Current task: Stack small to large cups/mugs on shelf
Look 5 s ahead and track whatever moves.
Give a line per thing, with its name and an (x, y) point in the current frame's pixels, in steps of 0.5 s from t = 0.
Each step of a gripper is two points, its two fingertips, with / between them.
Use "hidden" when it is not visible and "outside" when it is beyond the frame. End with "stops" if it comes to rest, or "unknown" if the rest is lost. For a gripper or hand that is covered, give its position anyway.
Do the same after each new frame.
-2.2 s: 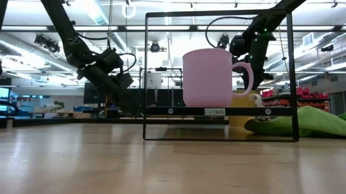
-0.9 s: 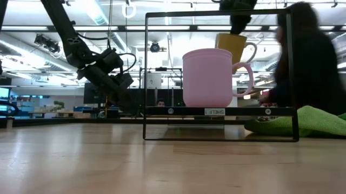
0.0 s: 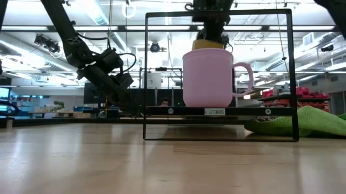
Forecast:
yellow mug with white handle: (209, 60) hidden hidden hidden hidden hidden hidden hidden (200, 93) stops
robot's right gripper: (203, 50)/(203, 50) (198, 64)/(198, 65) (196, 70)/(196, 70) (195, 76)/(195, 76) (194, 78)/(194, 78) (195, 79)/(195, 79) (195, 80)/(195, 80) (194, 79)/(193, 80) stops

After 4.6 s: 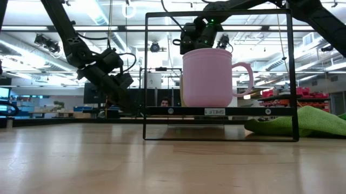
robot's left gripper: (138, 109)/(138, 109) (138, 110)/(138, 109) (139, 109)/(139, 109) (149, 101)/(149, 101) (163, 84)/(163, 84) (172, 88)/(173, 88) (179, 96)/(180, 96) (182, 96)/(182, 96) stops
robot's right gripper: (192, 79)/(192, 80) (192, 79)/(192, 80) (199, 62)/(199, 63) (218, 59)/(218, 59) (217, 75)/(217, 75) (218, 80)/(218, 80) (220, 88)/(220, 88) (221, 88)/(221, 88) stops

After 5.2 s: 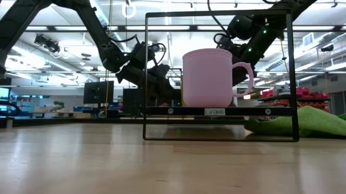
robot's left gripper: (183, 95)/(183, 95) (179, 98)/(179, 97) (163, 88)/(164, 88) (130, 102)/(130, 102) (134, 76)/(134, 75) (122, 23)/(122, 22) (109, 10)/(109, 9) (101, 9)/(101, 8) outside outside (88, 28)/(88, 27)
robot's right gripper: (224, 89)/(224, 89) (234, 79)/(234, 79) (244, 72)/(244, 72) (259, 63)/(259, 63) (264, 48)/(264, 48) outside outside outside outside outside outside

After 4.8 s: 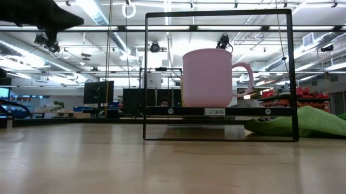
robot's left gripper: (83, 19)/(82, 18) (91, 43)/(92, 43) (93, 56)/(93, 55) (96, 60)/(96, 59) (95, 63)/(95, 62) stops
robot's right gripper: outside outside outside (292, 7)/(291, 8) (276, 29)/(275, 29) (267, 42)/(267, 43) (262, 53)/(262, 53) stops

